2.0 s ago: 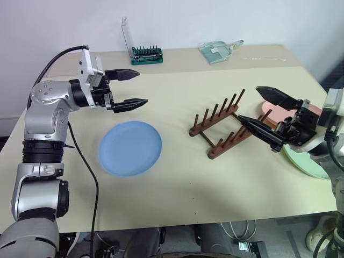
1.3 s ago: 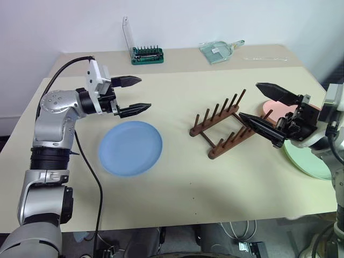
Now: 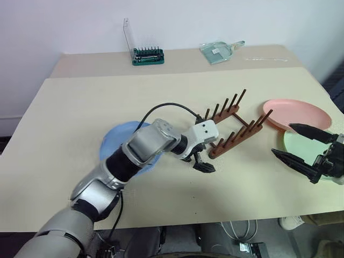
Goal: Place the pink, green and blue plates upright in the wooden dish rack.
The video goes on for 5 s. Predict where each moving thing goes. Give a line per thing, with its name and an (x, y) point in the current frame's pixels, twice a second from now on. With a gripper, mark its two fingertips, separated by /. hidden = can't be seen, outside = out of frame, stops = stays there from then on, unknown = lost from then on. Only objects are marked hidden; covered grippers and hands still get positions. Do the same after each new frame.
wooden dish rack: (226, 127) (228, 127) (230, 125) (231, 123) (230, 125) (240, 130) (240, 130) (240, 130) (240, 130) (234, 119) (233, 108)
left gripper: (210, 147)/(216, 170) (218, 146)/(223, 168) (218, 145)/(221, 160) (216, 145)/(218, 150) (204, 143)/(206, 148) (209, 138)/(212, 156) (195, 123)/(197, 145) (218, 152)/(218, 154) (227, 162)/(227, 164) (221, 141)/(221, 143) (211, 123)/(211, 125)
right gripper: (289, 125)/(271, 149) (288, 125)/(270, 149) (290, 124)/(270, 148) (291, 123)/(270, 147) (292, 120)/(271, 145) (291, 122)/(271, 146) (289, 121)/(269, 146) (257, 155)/(256, 157) (257, 159)/(256, 161) (249, 138)/(248, 140) (243, 126)/(242, 128)

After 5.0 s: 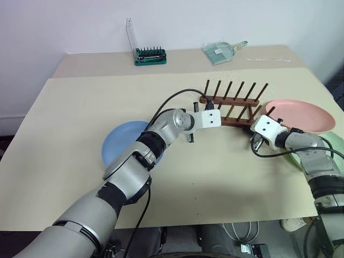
wooden dish rack: (233, 108) (231, 105) (228, 103) stops
pink plate: (300, 117) (298, 115) (295, 113) (295, 113) (295, 113) (307, 113) (297, 76) (290, 60) (280, 69) (270, 78) (267, 81)
green plate: (321, 156) (318, 153) (315, 150) (315, 150) (315, 150) (318, 135) (310, 146) (313, 147) (313, 147) (313, 147) (315, 149)
left gripper: (211, 123)/(211, 125) (212, 115)/(213, 120) (212, 106)/(214, 114) (200, 95)/(203, 116) (195, 86)/(197, 113) (193, 85)/(197, 111) (193, 80)/(199, 104) (193, 74)/(199, 100) (190, 74)/(195, 101) (187, 75)/(191, 102) (190, 79)/(194, 109)
right gripper: (243, 126)/(242, 128) (247, 116)/(244, 120) (253, 106)/(248, 112) (274, 108)/(261, 122) (296, 115)/(278, 132) (296, 121)/(290, 125) (291, 81)/(289, 83) (294, 56)/(294, 59) (290, 59)/(290, 63) (285, 63)/(287, 67) (304, 92)/(291, 99)

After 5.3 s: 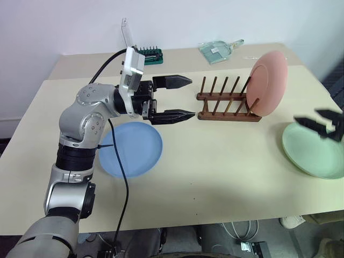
green plate: (317, 150) (315, 149) (315, 144) hidden (297, 11) (270, 38) (252, 55) (248, 62) (247, 65) (252, 52) (260, 48)
left gripper: (192, 81)/(196, 113) (196, 84)/(198, 117) (191, 96)/(191, 128) (187, 106)/(186, 135) (185, 107)/(185, 134) stops
right gripper: (315, 110)/(294, 118) (305, 147)/(287, 157) (301, 153)/(290, 159) outside (329, 0)/(331, 0) (295, 26)/(294, 28) (269, 43)/(269, 47) (263, 50)/(264, 53) (261, 53)/(262, 56) (268, 39)/(267, 42) (277, 35)/(277, 39)

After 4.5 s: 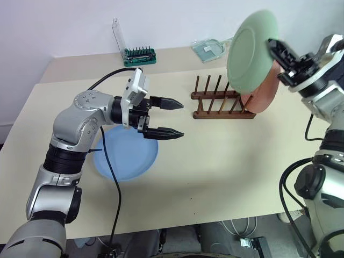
pink plate: (260, 81) (260, 81) (260, 81) (261, 81) (261, 81) (267, 81) (271, 83) stops
green plate: (252, 52) (260, 48) (258, 49) (251, 63) (244, 76) (238, 84) (236, 81) stops
left gripper: (184, 106)/(184, 134) (184, 106)/(184, 134) (184, 106)/(184, 134) (184, 106)/(185, 134) (184, 106)/(185, 134) (184, 106)/(185, 134) (184, 106)/(185, 134) (176, 104)/(178, 131) (126, 122)/(124, 131) (109, 138)/(104, 139) (109, 144)/(105, 145)
right gripper: (268, 39)/(267, 42) (277, 35)/(277, 39) (275, 37)/(275, 40) (269, 43)/(269, 48) (263, 50)/(263, 56) (259, 52)/(260, 60) (266, 37)/(267, 44) (270, 42)/(266, 57) (238, 85)/(238, 110) (224, 102)/(225, 130) (227, 98)/(226, 126)

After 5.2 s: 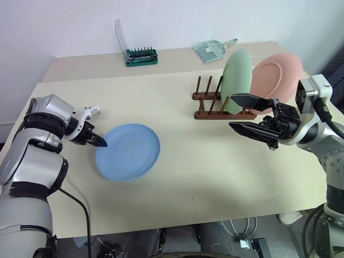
blue plate: (128, 152) (165, 49) (189, 30) (199, 19) (209, 16) hidden hidden (216, 7) (217, 37) (211, 61) (207, 82)
left gripper: (107, 145)/(105, 146) (136, 65)/(134, 67) (160, 53)/(158, 57) (167, 47)/(167, 52) (174, 44)/(174, 48) (150, 24)/(162, 26) (119, 0)/(148, 0) (141, 39)/(157, 63) (146, 58)/(158, 85) (149, 80)/(159, 107) (151, 85)/(161, 111)
right gripper: (230, 96)/(228, 124) (207, 73)/(202, 109) (192, 49)/(190, 86) (190, 49)/(190, 74) (191, 60)/(193, 67) (200, 33)/(200, 37) (211, 0)/(209, 0) (236, 2)/(234, 3) (229, 16)/(227, 19) (217, 42)/(216, 46) (214, 54)/(214, 61)

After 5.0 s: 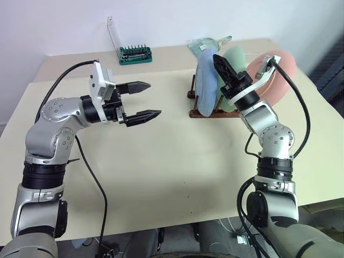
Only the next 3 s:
pink plate: (267, 81) (267, 81) (267, 81) (267, 81) (265, 81) (259, 80) (254, 79)
left gripper: (151, 85)/(161, 111) (151, 82)/(162, 109) (153, 81)/(163, 108) (155, 78)/(165, 105) stops
right gripper: (214, 54)/(214, 61) (213, 27)/(214, 36) (255, 0)/(253, 0) outside (300, 70)/(298, 73) (296, 63)/(294, 66) (293, 56)/(290, 59)

